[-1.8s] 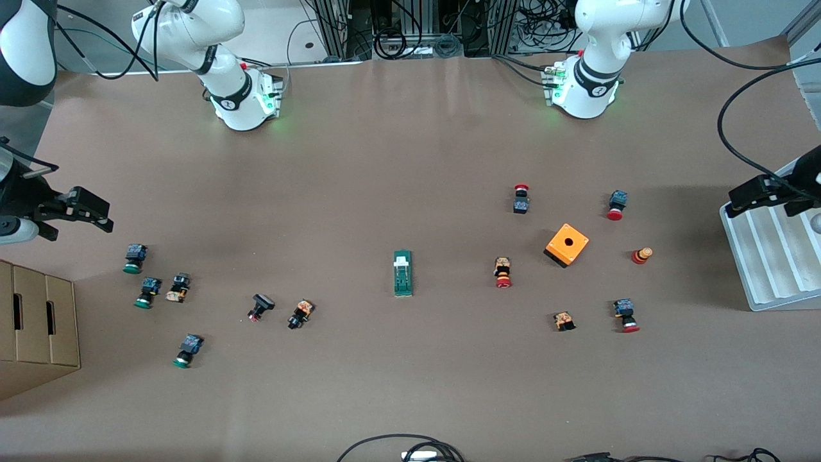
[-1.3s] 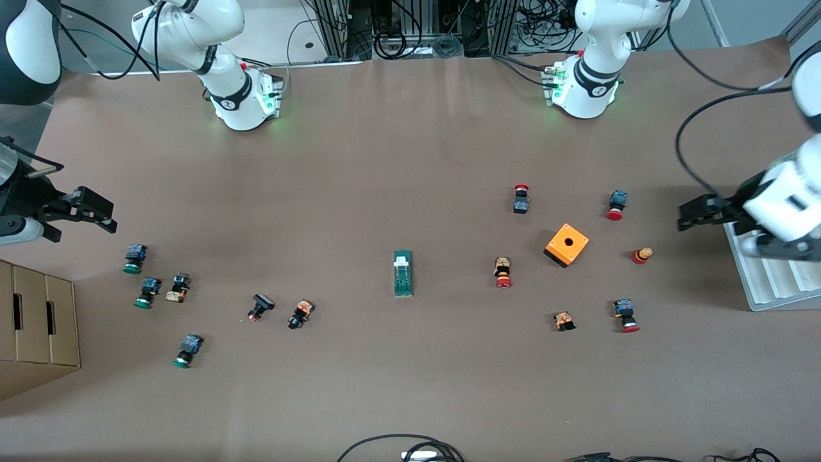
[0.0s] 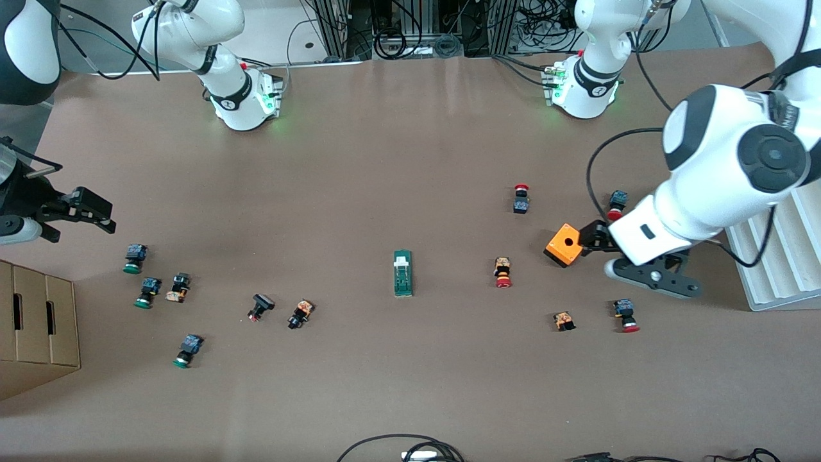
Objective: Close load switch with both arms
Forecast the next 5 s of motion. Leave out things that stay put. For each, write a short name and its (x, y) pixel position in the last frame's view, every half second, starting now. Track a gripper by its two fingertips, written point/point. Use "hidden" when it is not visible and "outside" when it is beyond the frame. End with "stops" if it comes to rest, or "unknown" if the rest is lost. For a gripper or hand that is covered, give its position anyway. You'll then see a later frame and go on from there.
robot's left gripper: (584, 253)/(631, 267) (538, 245)/(586, 253) (474, 231)/(523, 233) (419, 226)/(464, 220) (398, 232)/(438, 222) (386, 244)/(424, 236) (377, 241)/(413, 235) (380, 246)/(414, 239) (380, 249)/(414, 244) stops
robot's right gripper: (62, 238)/(113, 230) (62, 238)/(113, 230) (62, 238)/(113, 230) (62, 238)/(113, 230) (62, 239)/(113, 231) (56, 242)/(108, 235) (75, 250)/(124, 242) (112, 253)/(154, 248) (209, 253)/(244, 266) (311, 249)/(333, 280) (370, 254)/(381, 289)

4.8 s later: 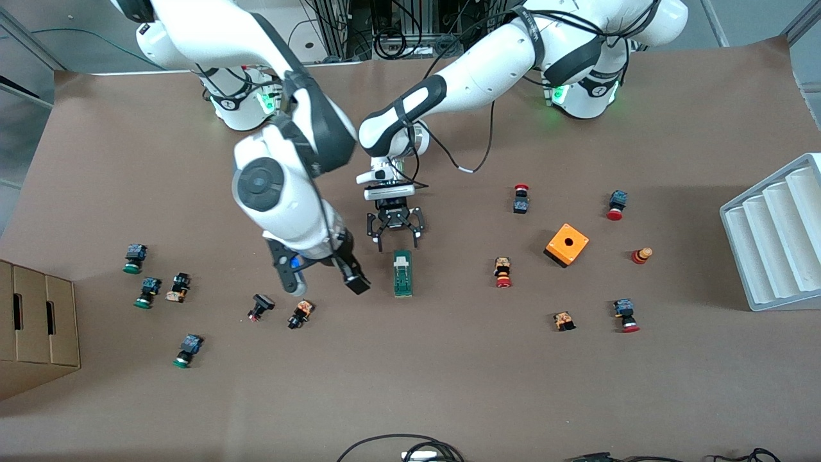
robot's right gripper: (350, 250)/(366, 284) (381, 256)/(389, 292) (395, 256)/(401, 291) (394, 257)/(400, 291) (396, 257)/(401, 290) (395, 258)/(400, 288) (398, 253)/(402, 281) (402, 247)/(407, 274) (400, 253)/(405, 277) stops

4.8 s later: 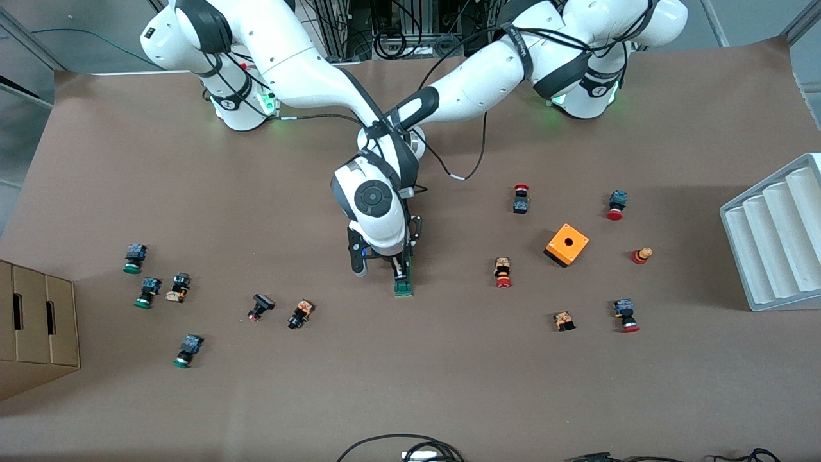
white load switch lever: (402, 263) (402, 263) (402, 263) (402, 264) (402, 268) (402, 273) (402, 279) (402, 284) (402, 288) stops
robot's right gripper: (400, 257)/(404, 277) (401, 257)/(404, 271) (401, 258)/(404, 271) (401, 258)/(404, 271) (401, 260)/(403, 270) (401, 268)/(402, 274) (400, 274)/(401, 280) (402, 279)/(403, 285) (402, 284)/(403, 290) (401, 292)/(402, 298) (401, 295)/(401, 301)

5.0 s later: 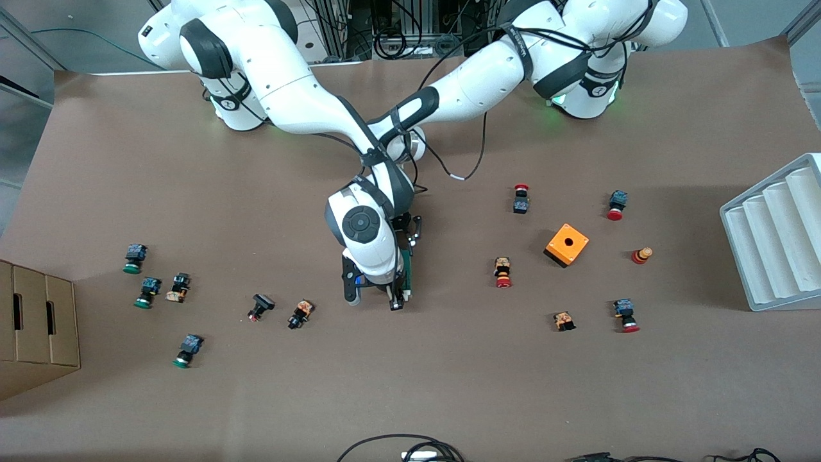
robot's left gripper: (393, 259)/(410, 257) (393, 259)/(410, 256) (389, 258)/(413, 254) (385, 257)/(417, 251) (380, 256)/(413, 250) (370, 248)/(405, 241) (366, 244)/(403, 236) (363, 234)/(402, 227) (371, 233)/(413, 228) (393, 233)/(442, 231) (431, 241)/(484, 240)
robot's right gripper: (401, 295)/(401, 301) (396, 291)/(399, 315) (320, 270)/(342, 300) (184, 244)/(221, 254) (79, 210)/(125, 205) (53, 216)/(100, 209) (66, 222)/(112, 214) stops

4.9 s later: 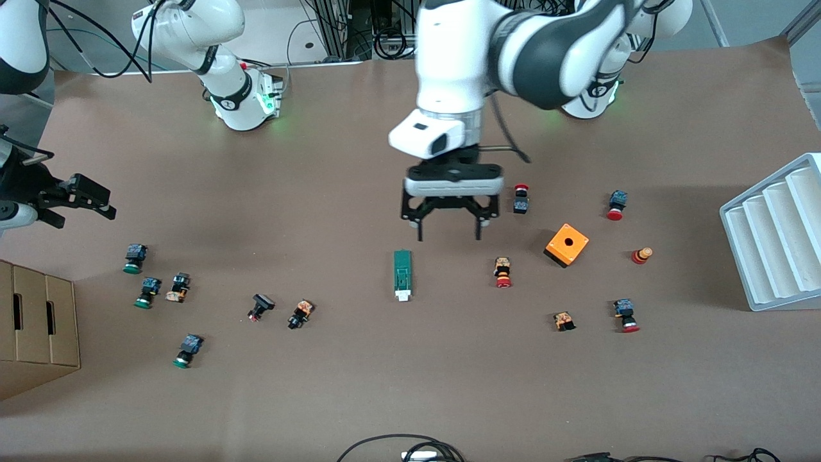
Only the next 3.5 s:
robot's left gripper: (421, 239)/(473, 238) (478, 255)/(534, 255) (566, 272)/(622, 271) (626, 269)/(678, 264) (691, 250)/(743, 246) (708, 221)/(763, 216) (701, 218)/(754, 212) (697, 225)/(749, 219)

